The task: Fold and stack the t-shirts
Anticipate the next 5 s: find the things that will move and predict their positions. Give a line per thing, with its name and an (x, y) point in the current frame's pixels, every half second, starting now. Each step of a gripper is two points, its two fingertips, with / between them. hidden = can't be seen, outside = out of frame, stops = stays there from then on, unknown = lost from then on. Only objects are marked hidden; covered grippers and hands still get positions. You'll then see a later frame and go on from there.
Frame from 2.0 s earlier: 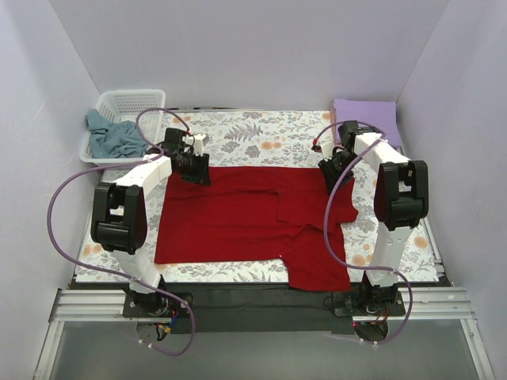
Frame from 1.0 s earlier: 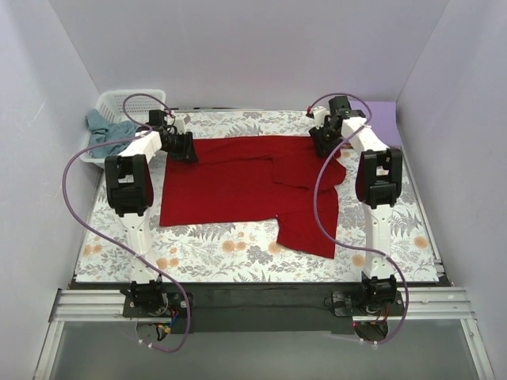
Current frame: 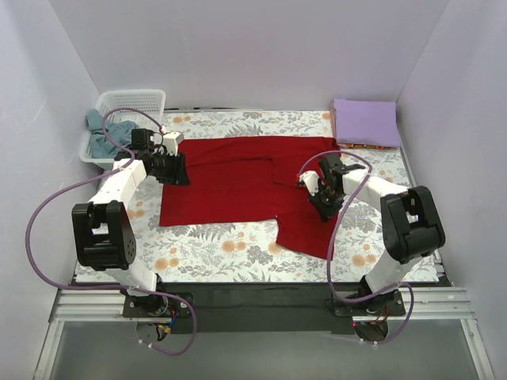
red t-shirt: (255, 185) (256, 193) (256, 193) (258, 197) (259, 199) (259, 199) (259, 199) (259, 199) (261, 202) (264, 200) (263, 190)
robot's left gripper: (182, 182)/(190, 183) (180, 189)/(188, 192) (174, 216)/(181, 219) (180, 229)/(186, 231) (180, 216)/(187, 221) (175, 220)/(181, 228) (172, 224)/(175, 233) (171, 230)/(172, 239) (170, 233)/(170, 235) (165, 214)/(165, 216) (167, 192)/(168, 193)
robot's right gripper: (324, 221)/(325, 220) (315, 223)/(317, 219) (324, 222)/(326, 219) (334, 225)/(337, 222) (330, 238)/(335, 229) (331, 251)/(335, 240) (335, 245)/(335, 245) (336, 246)/(336, 246) (336, 245)/(336, 245) (342, 236)/(342, 236) (341, 204)/(341, 204)

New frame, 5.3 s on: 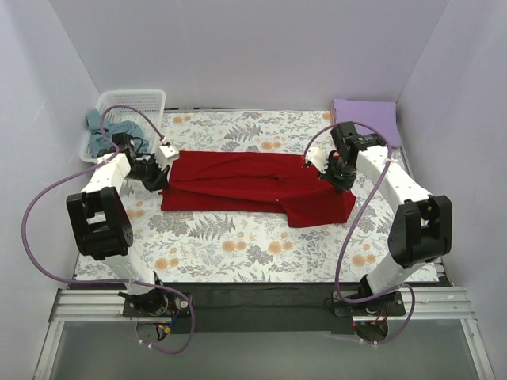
robot's left gripper: (168, 186)/(169, 187) (169, 183)/(170, 184) (174, 178)/(175, 179) (176, 174)/(177, 175) (177, 174)/(178, 175) (178, 175)/(179, 177) (162, 174)/(172, 178) (159, 196)/(168, 196) (158, 195)/(168, 195) (160, 197)/(169, 197) (164, 192)/(171, 191)
robot's right gripper: (339, 191)/(339, 191) (339, 185)/(339, 185) (338, 181)/(338, 181) (339, 181)/(339, 181) (338, 181)/(338, 181) (338, 180)/(338, 179) (351, 191)/(361, 184) (342, 220)/(349, 215) (344, 213)/(349, 210) (347, 208)/(347, 208) (348, 208)/(348, 208)

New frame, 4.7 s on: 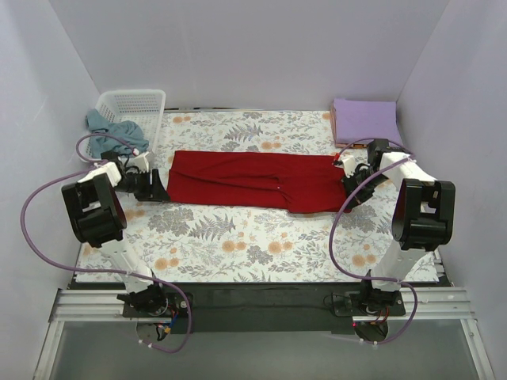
red t-shirt: (260, 181) (260, 181) (260, 181) (260, 181) (261, 188) stops
robot's left gripper: (162, 199)/(170, 198) (165, 193)/(172, 191) (167, 194)/(171, 193) (166, 196)/(167, 196) (165, 210)/(166, 210) (161, 185)/(170, 187) (253, 209)/(254, 226) (290, 232)/(286, 246) (298, 220)/(296, 231) (304, 218)/(303, 220) (309, 190)/(309, 192)
robot's right gripper: (348, 208)/(348, 208) (348, 209)/(348, 209) (348, 209)/(348, 209) (352, 207)/(352, 207) (355, 227)/(355, 227) (356, 222)/(362, 218) (346, 222)/(351, 222) (349, 225)/(354, 225) (348, 227)/(355, 228) (347, 219)/(354, 220) (351, 182)/(365, 179)

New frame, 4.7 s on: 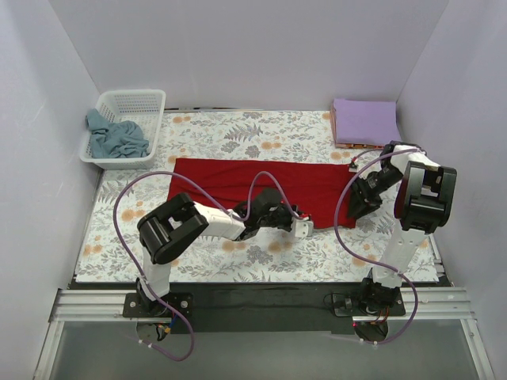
robot's left gripper: (306, 214)/(306, 216) (304, 182)/(305, 184) (295, 186)/(295, 188) (294, 188)/(295, 189) (295, 187)/(296, 189) (294, 177)/(294, 179) (289, 176)/(290, 178) (287, 174)/(288, 175) (285, 175)/(286, 176) (284, 175)/(285, 176) (282, 170)/(283, 171)
robot's right gripper: (348, 217)/(355, 218) (351, 169)/(364, 163) (339, 181)/(348, 175) (340, 192)/(345, 190) (340, 193)/(342, 193) (340, 171)/(340, 171) (334, 164)/(334, 164) (328, 160)/(328, 160) (328, 156)/(328, 156) (327, 154)/(327, 154) (326, 152)/(326, 152)

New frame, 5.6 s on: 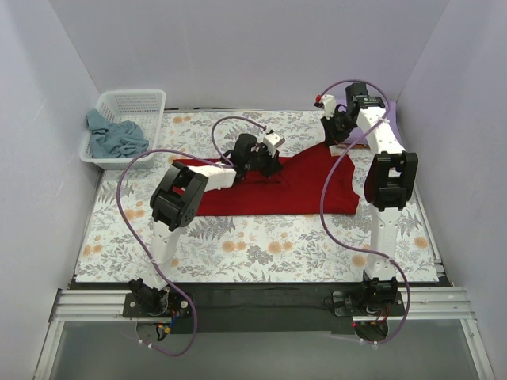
red t-shirt: (265, 184) (265, 183) (265, 184) (262, 185) (261, 186) (260, 186) (260, 186) (260, 186) (259, 190) (238, 204) (231, 194)
robot's left gripper: (282, 166)/(283, 167) (282, 162)/(283, 163) (278, 161)/(279, 162) (276, 163)/(277, 165) (272, 169)/(273, 171) (271, 168)/(273, 172) (266, 177)/(267, 183) (223, 150)/(226, 154) (196, 177)/(198, 179) (169, 210)/(171, 212) (167, 182)/(175, 187)
robot's right gripper: (326, 145)/(326, 145) (327, 138)/(327, 138) (325, 148)/(325, 148) (316, 164)/(316, 164) (312, 176)/(312, 176) (316, 175)/(316, 175) (317, 190)/(326, 183) (318, 168)/(326, 164) (328, 190)/(335, 186) (306, 180)/(314, 174) (289, 141)/(295, 136)

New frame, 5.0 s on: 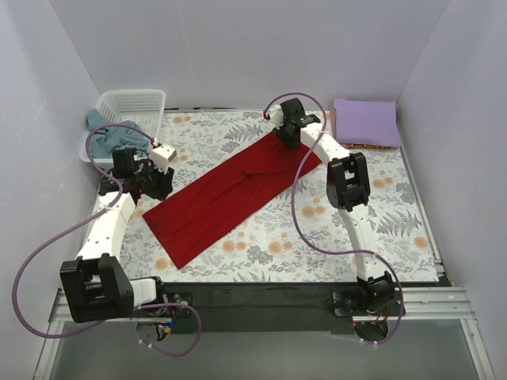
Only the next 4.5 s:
red t-shirt: (231, 194) (231, 194) (231, 193) (241, 183) (249, 176) (263, 185) (271, 192) stops
robot's left gripper: (165, 185)/(173, 190) (169, 159)/(190, 174) (186, 160)/(205, 175) (186, 176)/(204, 191) (223, 208)/(227, 216) (248, 225)/(249, 229) (264, 226)/(268, 236) (235, 249)/(232, 269) (242, 257)/(236, 276) (243, 258)/(238, 273)
robot's right gripper: (291, 145)/(296, 140) (291, 112)/(302, 102) (289, 182)/(289, 182) (290, 153)/(290, 153) (302, 140)/(302, 140) (313, 126)/(319, 121) (309, 180)/(314, 176) (306, 249)/(306, 237) (302, 270)/(297, 256) (304, 278)/(299, 266)

